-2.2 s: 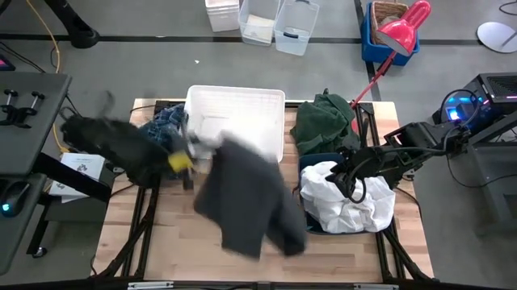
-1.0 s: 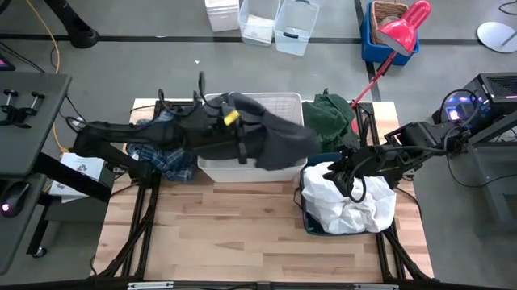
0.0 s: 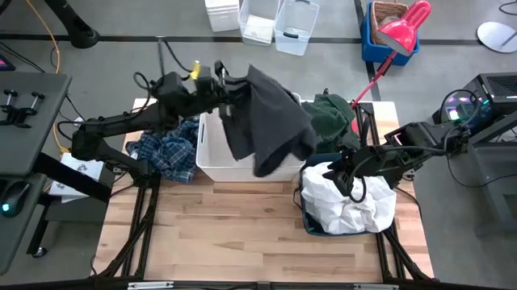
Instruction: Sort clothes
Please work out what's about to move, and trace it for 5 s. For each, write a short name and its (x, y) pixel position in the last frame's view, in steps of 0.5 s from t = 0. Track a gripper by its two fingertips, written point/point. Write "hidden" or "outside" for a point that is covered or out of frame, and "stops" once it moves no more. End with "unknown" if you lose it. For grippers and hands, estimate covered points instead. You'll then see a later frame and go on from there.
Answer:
dark gray garment: (267, 121) (252, 135) (248, 139) stops
blue plaid shirt: (165, 149) (165, 149) (165, 149) (165, 149) (165, 149) (166, 149) (167, 147) (168, 131) (183, 79) (190, 51) (203, 58)
robot's left gripper: (257, 81)/(257, 81) (238, 110)/(238, 110) (238, 124)/(242, 133) (172, 132)/(183, 143) (167, 128)/(180, 135) (174, 144)/(186, 148) (182, 151)/(186, 152) (184, 125)/(185, 125) (179, 67)/(180, 67) (194, 38)/(194, 39) outside
robot's right gripper: (324, 176)/(329, 168) (324, 174)/(328, 167) (323, 172)/(328, 165) (321, 167)/(327, 160) (320, 164)/(326, 158) (320, 165)/(326, 158) (320, 165)/(325, 159) (319, 165)/(325, 158) (319, 165)/(324, 158) (319, 164)/(324, 158) (318, 161)/(323, 154)

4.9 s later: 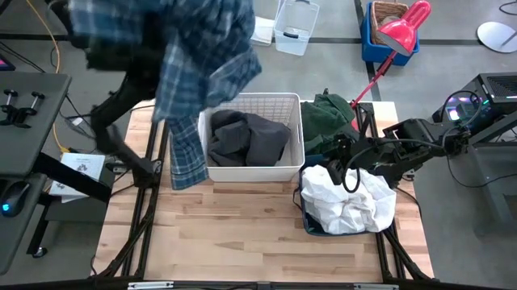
dark gray garment: (248, 139) (248, 139) (248, 139) (248, 139) (248, 139) (248, 140) (248, 144) (242, 148) stops
blue plaid shirt: (191, 56) (241, 59) (277, 66) (288, 91) (269, 116) (253, 138) (247, 143) (240, 147) stops
dark green garment: (328, 126) (328, 126) (328, 126) (328, 126) (328, 126) (328, 126) (327, 126) (325, 126) (324, 127) (324, 129) (319, 133)
white plastic basket: (250, 137) (250, 137) (250, 137) (250, 137) (250, 137) (250, 137) (248, 138) (240, 143) (237, 143) stops
robot's left gripper: outside outside outside (320, 76)/(320, 77) (266, 83)/(266, 85) (245, 139)/(246, 140) (230, 150)/(232, 152) (214, 142)/(223, 150) (211, 131)/(220, 139) stops
robot's right gripper: (318, 162)/(323, 155) (317, 160)/(323, 153) (317, 158)/(322, 151) (317, 158)/(322, 151) (317, 155)/(322, 147) (315, 151)/(321, 144) (313, 149)/(318, 142) (316, 141)/(325, 136) (326, 129)/(335, 125) (322, 119)/(333, 114) (310, 144)/(319, 140)

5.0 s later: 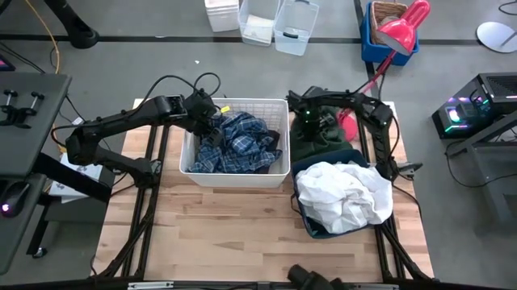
blue plaid shirt: (237, 146) (234, 150) (232, 152) (232, 152) stops
dark green garment: (319, 133) (318, 135) (312, 120) (261, 77) (246, 137) (251, 151) stops
robot's left gripper: (210, 129)/(220, 136) (210, 128)/(220, 136) (209, 111)/(218, 119) (205, 83)/(212, 94) (203, 79)/(210, 90) (203, 79)/(210, 90) (203, 79)/(210, 90) (204, 78)/(210, 89) (206, 88)/(211, 100) (191, 96)/(194, 104) (184, 112)/(185, 118)
robot's right gripper: (310, 144)/(319, 140) (313, 149)/(314, 149) (314, 119)/(314, 119) (277, 74)/(277, 74) (253, 122)/(253, 122) (255, 158)/(259, 150) (267, 137)/(275, 123) (276, 138)/(283, 123) (303, 130)/(312, 115) (308, 140)/(315, 131) (325, 126)/(330, 122)

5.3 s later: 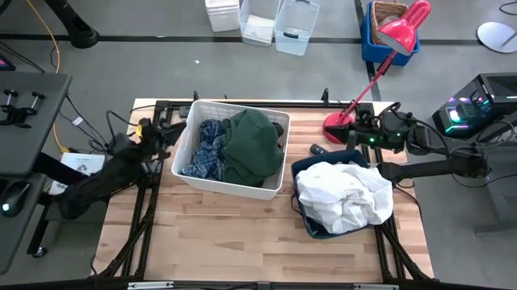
dark green garment: (252, 148) (258, 149) (262, 150) stops
white plastic basket: (232, 149) (238, 150) (242, 151) stops
robot's left gripper: (187, 124)/(187, 125) (196, 132)/(196, 132) (198, 136)/(198, 136) stops
robot's right gripper: (325, 128)/(325, 128) (324, 130)/(324, 130) (334, 155)/(334, 155) (344, 157)/(344, 157) (328, 163)/(328, 163) (320, 174)/(320, 174) stops

